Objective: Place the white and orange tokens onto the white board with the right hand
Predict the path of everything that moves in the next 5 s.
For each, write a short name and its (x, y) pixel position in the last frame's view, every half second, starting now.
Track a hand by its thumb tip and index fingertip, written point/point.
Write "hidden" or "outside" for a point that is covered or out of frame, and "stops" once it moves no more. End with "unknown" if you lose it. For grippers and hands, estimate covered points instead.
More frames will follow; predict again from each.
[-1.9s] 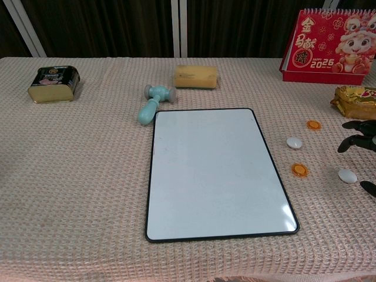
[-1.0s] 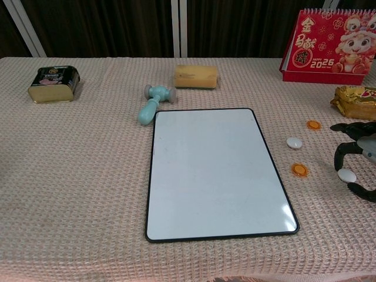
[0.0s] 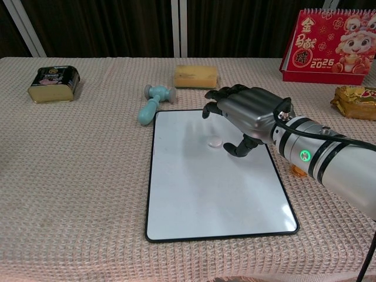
white round token: hidden (294, 143) (294, 143) (294, 143) (286, 138) (257, 138) (236, 140) (230, 140) stops
right robot hand: (224, 146)/(204, 117) (282, 142)/(260, 107) (297, 150)/(282, 126) (299, 152)/(290, 136) (288, 146)/(281, 133) (259, 145)/(251, 133) (239, 147)/(230, 135) (232, 146)/(224, 135) (229, 146)/(222, 135) (235, 145)/(213, 114) (265, 142)/(240, 106)

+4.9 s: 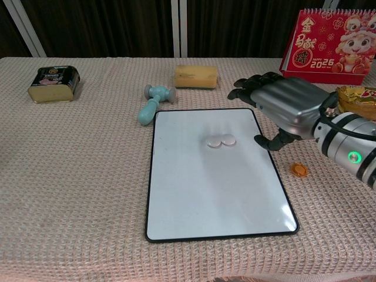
orange round token: (300, 170) (300, 170) (300, 170) (300, 170) (299, 169) (265, 158) (225, 157) (213, 163) stops
right robot hand: (255, 137)/(229, 98) (305, 162)/(286, 135) (316, 176)/(301, 156) (306, 178)/(294, 161) (302, 177)/(292, 161) (269, 166)/(259, 151) (229, 165)/(219, 150) (221, 164)/(198, 132) (283, 133)/(261, 98) (316, 125)/(303, 99) (314, 131)/(308, 114)

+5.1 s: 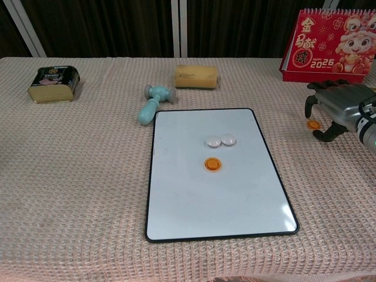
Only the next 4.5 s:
orange round token: (314, 125) (313, 125) (312, 125) (274, 129) (247, 152) (238, 162) (233, 163) (230, 163) stops
right robot hand: (313, 132)/(308, 117) (313, 132)/(308, 118) (312, 131)/(307, 118) (276, 137)/(268, 122) (250, 161)/(240, 146) (241, 170)/(231, 155) (236, 171)/(226, 157) (233, 171)/(223, 157) (231, 171)/(221, 158) (232, 168)/(213, 145)

